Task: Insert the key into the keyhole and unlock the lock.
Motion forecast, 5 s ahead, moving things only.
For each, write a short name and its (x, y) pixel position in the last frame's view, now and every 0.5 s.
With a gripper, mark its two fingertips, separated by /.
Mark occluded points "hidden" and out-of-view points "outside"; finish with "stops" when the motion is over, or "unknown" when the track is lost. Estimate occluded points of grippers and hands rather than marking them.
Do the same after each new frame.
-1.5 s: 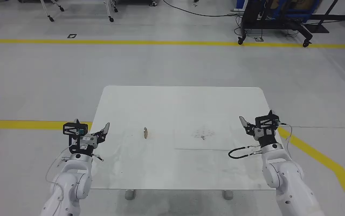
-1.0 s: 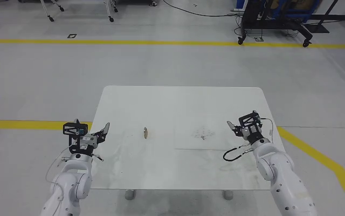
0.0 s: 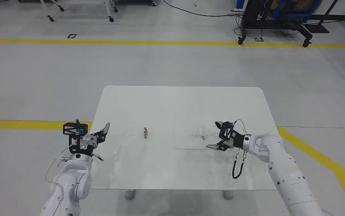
small silver key: (203, 138) (201, 137) (198, 136) (197, 136) (197, 137) (197, 138) (197, 138) (197, 136) (196, 130) (196, 123) (195, 118)
robot's left gripper: (79, 120)/(113, 124) (79, 120)/(113, 124) (79, 120)/(113, 124) (79, 120)/(113, 124) (112, 108)/(142, 124) (168, 108)/(183, 134) (170, 115)/(183, 139) (168, 120)/(181, 143) (163, 101)/(182, 124) (155, 95)/(177, 117) (153, 90)/(178, 109)
robot's right gripper: (207, 148)/(216, 123) (202, 140)/(203, 131) (199, 137)/(199, 137) (196, 137)/(196, 137) (196, 137)/(196, 137) (196, 137)/(196, 137) (196, 137)/(196, 137) (196, 137)/(196, 137) (196, 137)/(196, 137) (196, 117)/(196, 116) (194, 116)/(194, 115)

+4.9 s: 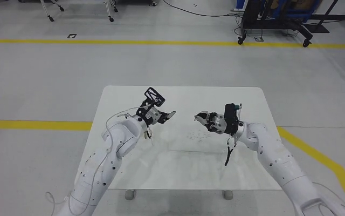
small silver key: (195, 118) (193, 115) (191, 112) (189, 111) (187, 112) (186, 110) (185, 108) (185, 117) (186, 129) (187, 133) (187, 134)
robot's left gripper: (154, 93)/(178, 115) (163, 102)/(171, 96) (172, 106)/(179, 105) (183, 112)/(188, 112) (185, 114)/(188, 114) (186, 114)/(186, 114) (184, 110)/(184, 110) (184, 111)/(184, 111) (186, 134)/(186, 135) stops
robot's right gripper: (195, 117)/(195, 116) (197, 104)/(197, 104) (191, 109)/(191, 109) (191, 107)/(191, 107) (189, 108)/(189, 108) (187, 109)/(187, 109) (193, 108)/(185, 112) (193, 114)/(184, 115) (192, 128)/(189, 122) (188, 134)/(187, 131) (187, 136)/(187, 135)

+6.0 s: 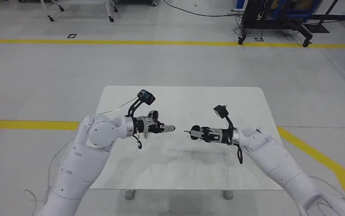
small silver key: (188, 132) (188, 132) (188, 132) (188, 132) (188, 132) (188, 132) (188, 132) (188, 132) (189, 123) (189, 115) (188, 113)
brass padlock: (146, 133) hidden (146, 133) (146, 133) (148, 135) (149, 136) (149, 136) (149, 136) (164, 127) (179, 119) (181, 118)
robot's left gripper: (158, 117)/(176, 130) (139, 130)/(163, 142) (140, 129)/(157, 134) (146, 132)/(147, 132) (152, 130)/(153, 131) (152, 133)/(152, 133) (150, 132)/(155, 134) (153, 133)/(153, 133) (165, 114)/(165, 115) (179, 114)/(179, 114) (184, 117)/(184, 117)
robot's right gripper: (189, 133)/(189, 132) (189, 133)/(189, 132) (189, 133)/(189, 132) (189, 133)/(189, 132) (189, 133)/(189, 132) (189, 133)/(189, 132) (189, 133)/(189, 132) (189, 133)/(189, 132) (189, 133)/(189, 132) (191, 119)/(191, 119) (192, 109)/(191, 109)

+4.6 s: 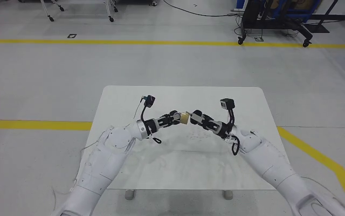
small silver key: (189, 113) (188, 113) (187, 112) (190, 110) (197, 110) (197, 112) (192, 119) (189, 117) (188, 116) (189, 114) (191, 111)
brass padlock: (182, 118) (181, 117) (180, 117) (181, 117) (186, 114) (187, 112) (183, 110) (182, 111) (182, 110) (183, 107) (182, 103)
robot's left gripper: (182, 115)/(182, 115) (185, 118)/(185, 118) (183, 112)/(183, 112) (184, 114)/(184, 114) (191, 109)/(191, 109) (189, 110)/(189, 109) (185, 107)/(185, 106) (185, 107)/(185, 107) (185, 106)/(185, 106) (186, 103)/(186, 103) (184, 99)/(184, 99)
robot's right gripper: (191, 115)/(191, 115) (192, 108)/(192, 108) (188, 114)/(188, 114) (191, 112)/(191, 111) (199, 111)/(199, 111) (198, 112)/(198, 112) (193, 120)/(193, 120) (189, 117)/(189, 117) (188, 115)/(188, 115) (191, 113)/(191, 113) (192, 110)/(192, 110)

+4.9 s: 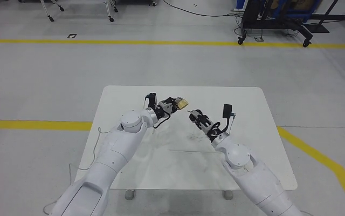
robot's left gripper: (183, 99)/(183, 99) (185, 100)/(185, 100) (185, 100)/(185, 100) (185, 100)/(185, 100) (187, 101)/(187, 101) (186, 101)/(186, 101) (187, 101)/(187, 101) (189, 99)/(189, 99) (190, 98)/(190, 98) (189, 95)/(189, 95) (187, 94)/(187, 94)
robot's right gripper: (192, 111)/(192, 111) (193, 108)/(193, 108) (190, 108)/(190, 108) (187, 110)/(187, 110) (189, 108)/(189, 108) (189, 106)/(191, 110) (192, 109)/(192, 109) (190, 111)/(190, 111) (191, 112)/(190, 112) (190, 113)/(190, 113) (194, 107)/(185, 121)

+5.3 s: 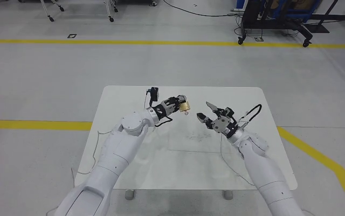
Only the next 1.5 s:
small silver key: (186, 112) (190, 121) (195, 131) (199, 140)
brass padlock: (183, 104) (188, 114) (193, 123) (198, 133)
robot's left gripper: (187, 97)/(187, 97) (198, 121)/(198, 121) (198, 131)/(202, 129) (187, 116)/(206, 103)
robot's right gripper: (208, 101)/(197, 115) (235, 93)/(216, 113) stops

